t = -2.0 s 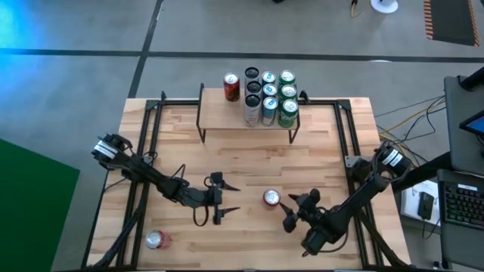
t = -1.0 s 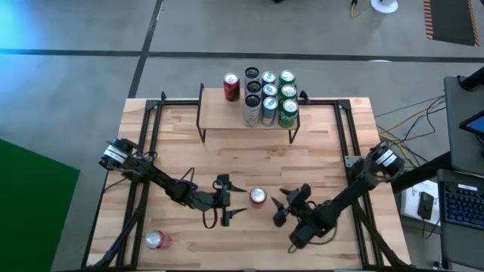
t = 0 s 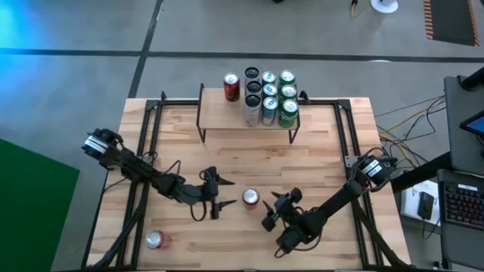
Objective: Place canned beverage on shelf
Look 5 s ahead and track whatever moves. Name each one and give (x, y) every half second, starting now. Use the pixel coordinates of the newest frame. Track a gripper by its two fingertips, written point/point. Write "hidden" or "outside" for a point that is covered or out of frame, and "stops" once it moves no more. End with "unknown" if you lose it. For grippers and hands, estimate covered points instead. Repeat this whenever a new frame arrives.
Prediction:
red soda can: (250, 199) (250, 199) (251, 192) (252, 188) (252, 188) (255, 190) (258, 194) (259, 195) (258, 195) (257, 194) (253, 193)
robot's left gripper: (235, 185)/(237, 200) (241, 187)/(243, 203) (239, 181)/(242, 196) (236, 179)/(239, 194) (241, 184)/(241, 202) (249, 183)/(239, 201) (260, 185)/(249, 201) (259, 184)/(247, 199) (260, 181)/(248, 196) (258, 181)/(246, 196) (249, 183)/(237, 198)
robot's right gripper: (263, 200)/(271, 193) (260, 194)/(268, 188) (257, 203)/(265, 196) (254, 209)/(261, 200) (258, 208)/(265, 200) (262, 215)/(269, 206) (269, 209)/(276, 200) (267, 202)/(274, 194) (267, 196)/(268, 196) (264, 187)/(264, 187) (258, 177)/(258, 177)

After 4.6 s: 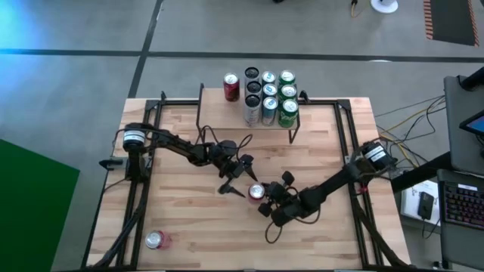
red soda can: (256, 194) (253, 193) (249, 191) (250, 191) (253, 192) (254, 193) (256, 196) (255, 192) (251, 184) (232, 145) (229, 127)
robot's left gripper: (257, 182)/(245, 197) (248, 183)/(236, 198) (243, 184)/(232, 200) (242, 186)/(231, 202) (246, 174)/(239, 192) (254, 180)/(244, 197) (263, 187)/(250, 202) (265, 193)/(252, 205) (261, 178)/(253, 189) (238, 138)/(235, 154) (228, 100)/(231, 115)
robot's right gripper: (261, 184)/(261, 184) (256, 174)/(256, 174) (255, 167)/(255, 167) (260, 171)/(260, 171) (265, 170)/(265, 170) (276, 169)/(276, 169) (275, 169)/(275, 169) (275, 170)/(275, 170) (277, 172)/(277, 172) stops

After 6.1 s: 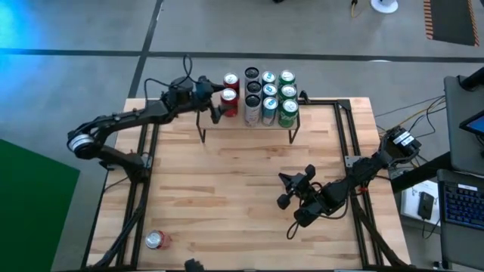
robot's left gripper: (228, 88)/(235, 104) (205, 113)/(210, 132) (190, 137)/(195, 155) (192, 168)/(190, 186) (180, 192)/(178, 212) (174, 200)/(172, 221) (177, 195)/(176, 215) (177, 192)/(177, 213) stops
robot's right gripper: (279, 174)/(279, 174) (274, 167)/(274, 167) (240, 184)/(241, 182) (216, 205)/(218, 196) (200, 212)/(201, 200) (199, 220)/(199, 208) stops

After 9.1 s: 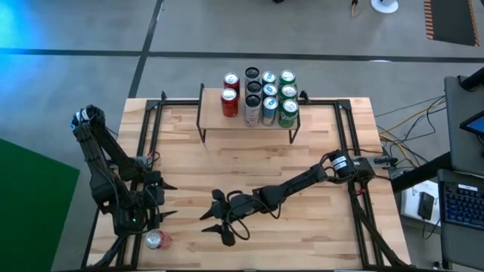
red soda can: (158, 240) (158, 240) (158, 240) (158, 240) (158, 240) (158, 240) (159, 238) (160, 235) (161, 231) (162, 227) (179, 211)
robot's left gripper: (177, 190)/(177, 211) (177, 190)/(177, 211) (177, 190)/(177, 211) (177, 190)/(177, 211) (169, 200)/(167, 221) (162, 217)/(156, 239) (157, 231)/(152, 253) (158, 222)/(156, 244) (162, 222)/(160, 242) (165, 218)/(164, 235) (181, 202)/(180, 220)
robot's right gripper: (202, 230)/(200, 220) (201, 232)/(200, 221) (202, 236)/(199, 219) (202, 228)/(202, 215) (201, 221)/(201, 218) (204, 230)/(203, 212) (204, 228)/(205, 207) (202, 222)/(205, 201) (205, 221)/(209, 201) (206, 220)/(210, 200) (211, 211)/(217, 194)

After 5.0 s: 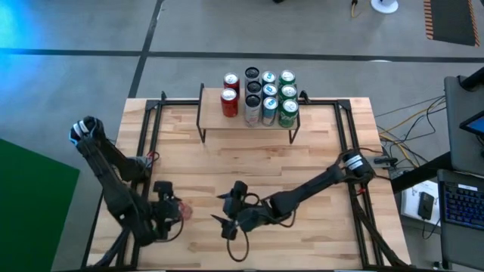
red soda can: (179, 211) (197, 190) (202, 196) (207, 193) (212, 191) (216, 188) (215, 189) (214, 191) (214, 191) (217, 159) (221, 127)
robot's left gripper: (181, 202)/(180, 220) (197, 180)/(195, 197) (204, 185)/(201, 202) (210, 184)/(207, 202) (211, 178)/(208, 200) (210, 176)/(206, 200) (219, 179)/(216, 202) (221, 182)/(219, 200) (220, 182)/(218, 200) (221, 151)/(222, 169) (223, 111)/(226, 127)
robot's right gripper: (211, 211)/(217, 194) (220, 206)/(223, 198) (210, 208)/(217, 187) (207, 203)/(213, 184) (210, 193)/(216, 180) (215, 195)/(218, 181) (214, 196)/(218, 181) (214, 199)/(218, 183) (214, 203)/(217, 183) (217, 198)/(223, 181) (233, 194)/(241, 177)

